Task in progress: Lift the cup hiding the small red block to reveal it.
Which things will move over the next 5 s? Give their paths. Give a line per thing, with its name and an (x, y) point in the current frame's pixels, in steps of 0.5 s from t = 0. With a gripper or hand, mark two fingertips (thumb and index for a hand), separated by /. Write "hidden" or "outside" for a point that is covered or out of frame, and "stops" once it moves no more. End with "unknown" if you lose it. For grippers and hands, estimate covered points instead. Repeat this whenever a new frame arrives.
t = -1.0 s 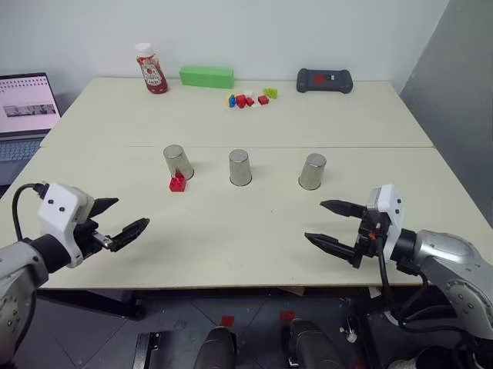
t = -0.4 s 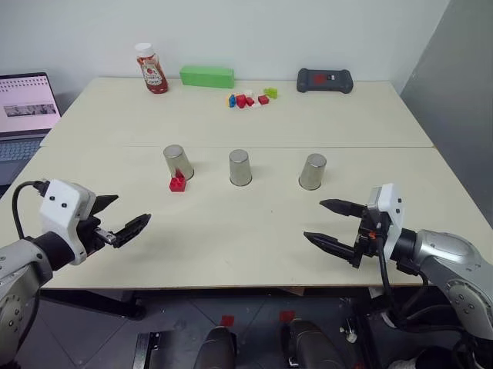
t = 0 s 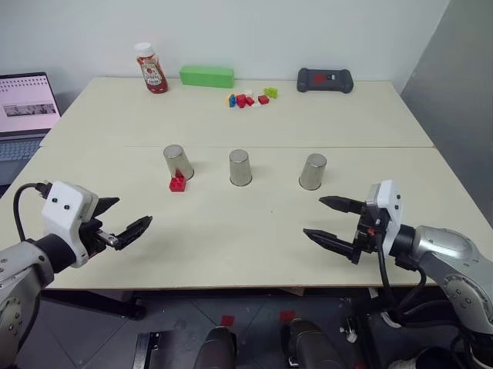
steel cup: (178, 162) (178, 162) (178, 162) (178, 162) (170, 155) (187, 170) (239, 168) (238, 168) (237, 168) stops
steel cup: (240, 168) (240, 168) (240, 168) (240, 168) (240, 168) (227, 168) (171, 167) (168, 164) (166, 164) stops
left gripper: (119, 199)/(153, 218) (117, 199)/(150, 218) (116, 201)/(149, 219) (116, 200)/(150, 218) (108, 191)/(143, 207) (108, 188)/(143, 204) (113, 186)/(147, 202) (127, 187)/(158, 206) (146, 197)/(170, 222) (159, 196)/(180, 224) (159, 194)/(179, 222)
right gripper: (319, 199)/(303, 230) (313, 198)/(299, 229) (310, 199)/(297, 231) (313, 201)/(300, 234) (313, 202)/(301, 234) (313, 202)/(300, 234) (312, 203)/(299, 235) (302, 200)/(289, 232) (274, 177)/(257, 202) (246, 155)/(227, 173) (233, 151)/(218, 167)
hand on the left: outside outside outside (242, 121)/(227, 116) (177, 160)/(154, 147) (185, 178)/(160, 167) outside (286, 144)/(267, 131) outside outside outside
hand on the right: outside outside outside outside outside (221, 157)/(202, 169) (194, 140)/(174, 140) (260, 55)/(248, 25) outside outside outside

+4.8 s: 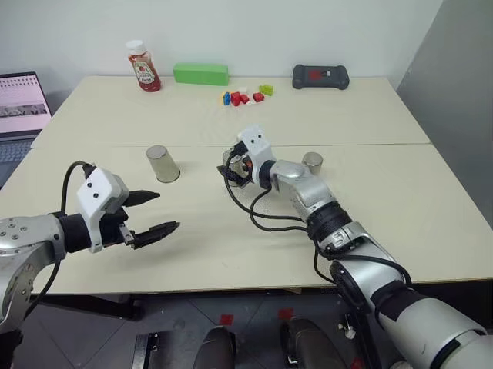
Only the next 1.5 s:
steel cup: (234, 168) (234, 168) (237, 135) (261, 162)
right gripper: (233, 151)/(217, 168) (232, 151)/(220, 167) (238, 119)/(225, 131) (259, 145)/(249, 159)

